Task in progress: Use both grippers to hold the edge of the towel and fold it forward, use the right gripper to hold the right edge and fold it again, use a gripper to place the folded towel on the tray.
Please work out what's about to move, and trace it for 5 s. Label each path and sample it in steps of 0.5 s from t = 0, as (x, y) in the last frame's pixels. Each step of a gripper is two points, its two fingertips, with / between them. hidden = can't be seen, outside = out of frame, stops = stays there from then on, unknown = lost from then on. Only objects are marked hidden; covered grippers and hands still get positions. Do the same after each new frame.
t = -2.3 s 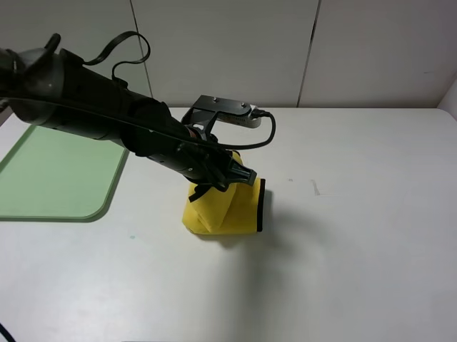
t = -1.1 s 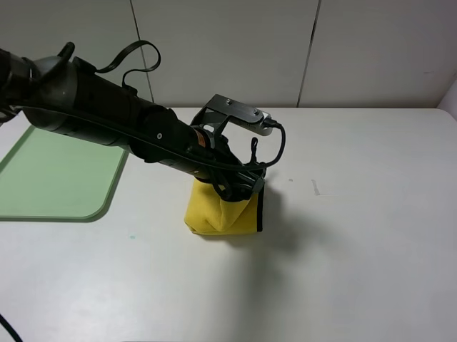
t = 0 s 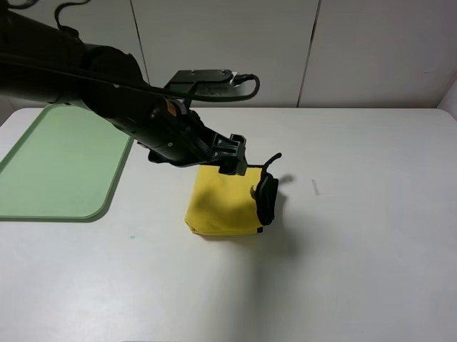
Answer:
yellow towel with black trim: (231, 198) (231, 198) (231, 198) (231, 198) (229, 198) (225, 197) (223, 197) (205, 192) (165, 180) (122, 169) (91, 166)
black robot gripper: (184, 165)/(242, 175) (159, 185)/(216, 188) (161, 194)/(215, 197) (171, 197)/(220, 200) (183, 195)/(218, 198) (197, 193)/(211, 195) (201, 192)/(207, 194) (183, 184)/(190, 186) (146, 165)/(152, 167) (103, 153)/(110, 156) (72, 152)/(79, 154)

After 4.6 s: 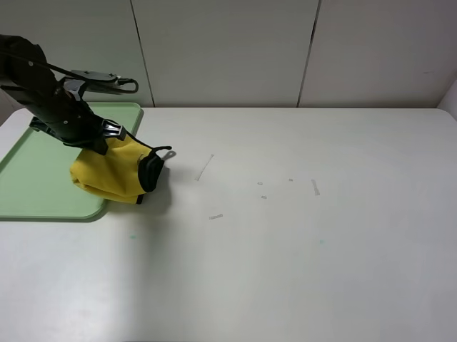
yellow towel with black trim: (116, 168) (88, 166) (66, 164) (63, 173) stops
black robot gripper: (98, 152)/(104, 155) (69, 152)/(75, 154) (46, 151)/(53, 153) (25, 150)/(70, 159) (19, 150)/(72, 161) (4, 143)/(53, 152) (0, 160)/(22, 166) outside outside outside outside

